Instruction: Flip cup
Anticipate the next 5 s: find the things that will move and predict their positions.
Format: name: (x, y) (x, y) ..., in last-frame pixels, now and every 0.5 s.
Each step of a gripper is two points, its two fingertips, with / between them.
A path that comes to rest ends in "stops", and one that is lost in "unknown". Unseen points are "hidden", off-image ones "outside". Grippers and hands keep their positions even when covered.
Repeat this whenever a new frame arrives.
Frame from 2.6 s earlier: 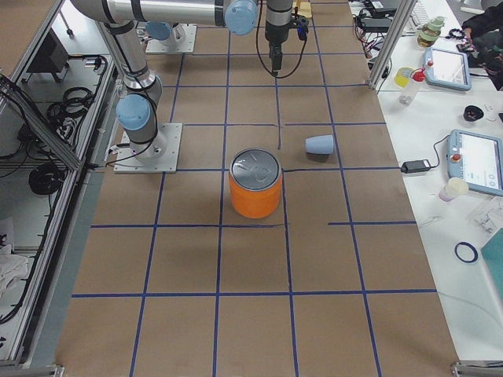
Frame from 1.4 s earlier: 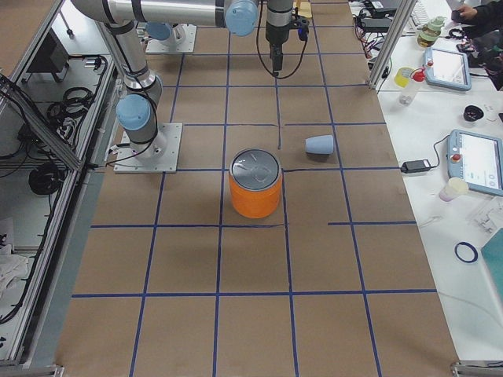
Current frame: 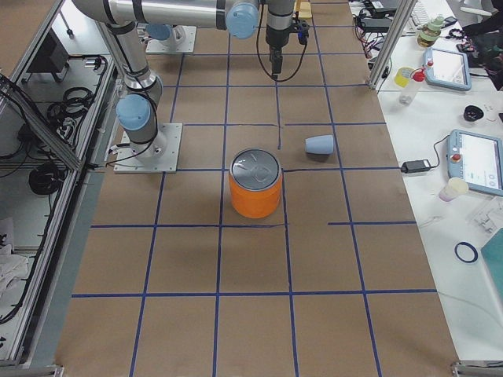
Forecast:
light blue cup: (320, 145) (320, 145) (320, 145) (320, 145) (320, 145) (320, 144) (320, 144) (320, 141) (323, 122) (320, 87) (310, 71)
robot's right gripper: (272, 62)/(274, 79) (272, 62)/(274, 79) (278, 68)/(280, 85) (296, 94)/(301, 112) (312, 115)/(317, 132) (319, 131)/(322, 148) (320, 139)/(322, 155) (319, 139)/(321, 154) (322, 125)/(327, 138) (319, 81)/(330, 89) (303, 69)/(317, 72)

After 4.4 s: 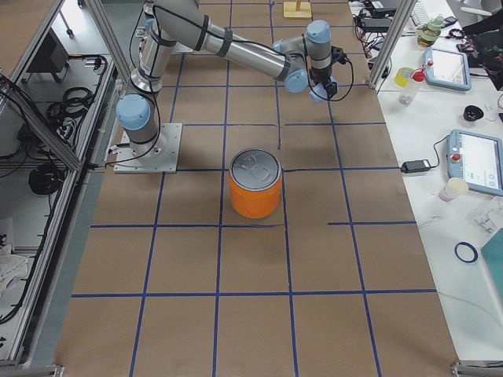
light blue cup: (322, 91) (312, 74) (302, 66) (294, 64) (289, 64) stops
robot's left gripper: outside outside outside outside outside outside outside outside outside outside (281, 17)/(282, 21)
robot's right gripper: (319, 88)/(330, 97) (307, 72)/(321, 75) (294, 65)/(309, 65) (286, 64)/(300, 62) (282, 66)/(296, 65) (280, 67)/(294, 65) (279, 66)/(294, 64) (279, 63)/(296, 61) (284, 53)/(301, 55) (285, 64)/(299, 74) (285, 69)/(294, 83)

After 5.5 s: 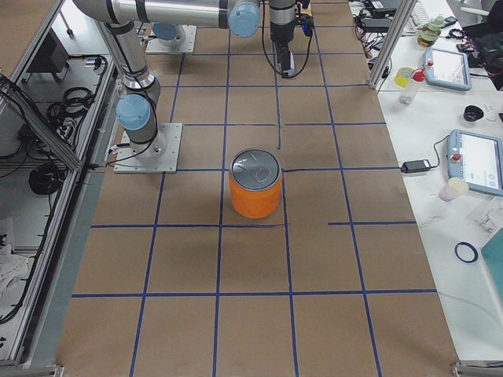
light blue cup: (286, 64) (286, 64) (286, 64) (287, 62) (287, 60) (291, 50) (295, 42) (298, 35) stops
robot's left gripper: (289, 39)/(290, 39) (288, 49)/(289, 48) (286, 55)/(288, 53) (287, 57)/(290, 54) (290, 55)/(290, 55) (294, 44)/(295, 44) (298, 29)/(298, 29) (301, 23)/(301, 23) (301, 27)/(301, 28) (302, 20)/(302, 26) (296, 1)/(295, 9)
robot's right gripper: (281, 64)/(285, 78) (280, 60)/(280, 75) (276, 61)/(276, 76) stops

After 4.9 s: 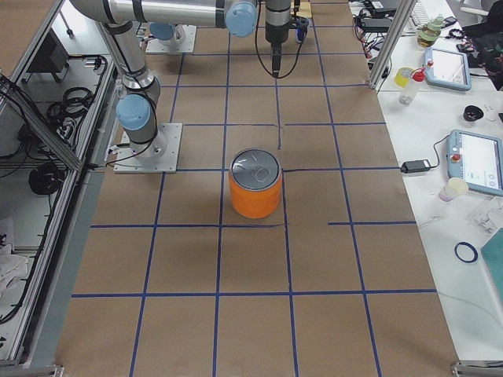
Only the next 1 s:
robot's left gripper: (297, 4)/(297, 12) outside outside

